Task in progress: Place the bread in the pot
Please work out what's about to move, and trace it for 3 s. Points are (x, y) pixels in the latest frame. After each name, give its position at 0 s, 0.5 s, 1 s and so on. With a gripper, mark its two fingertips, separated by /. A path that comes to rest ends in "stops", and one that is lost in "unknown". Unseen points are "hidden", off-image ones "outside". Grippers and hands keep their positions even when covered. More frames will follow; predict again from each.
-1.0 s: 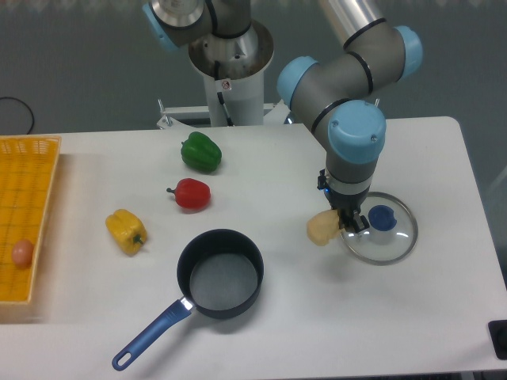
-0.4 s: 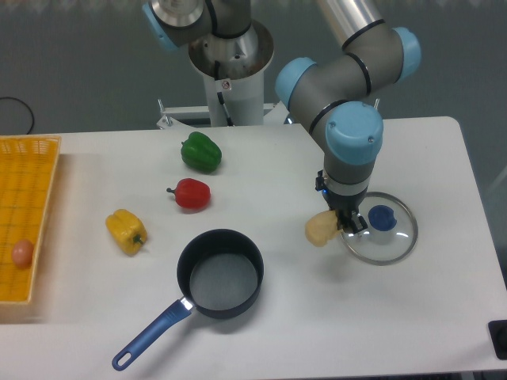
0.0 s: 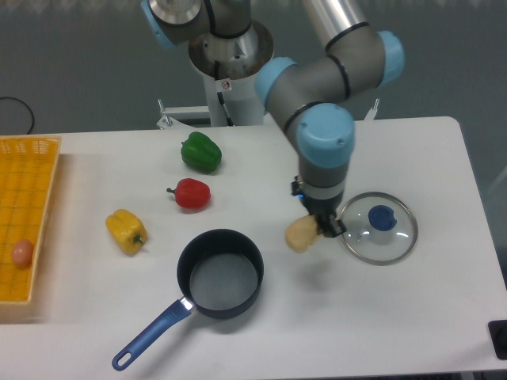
tan bread loaf: (310, 230) (266, 241) (231, 252) (221, 270) (227, 274) (228, 272) (229, 269)
gripper: (326, 231)/(317, 216) (280, 241)/(270, 226) (244, 249)/(233, 235) (234, 272)/(223, 258) (236, 279)/(221, 258) (241, 283)/(216, 249) (267, 269)/(241, 236)

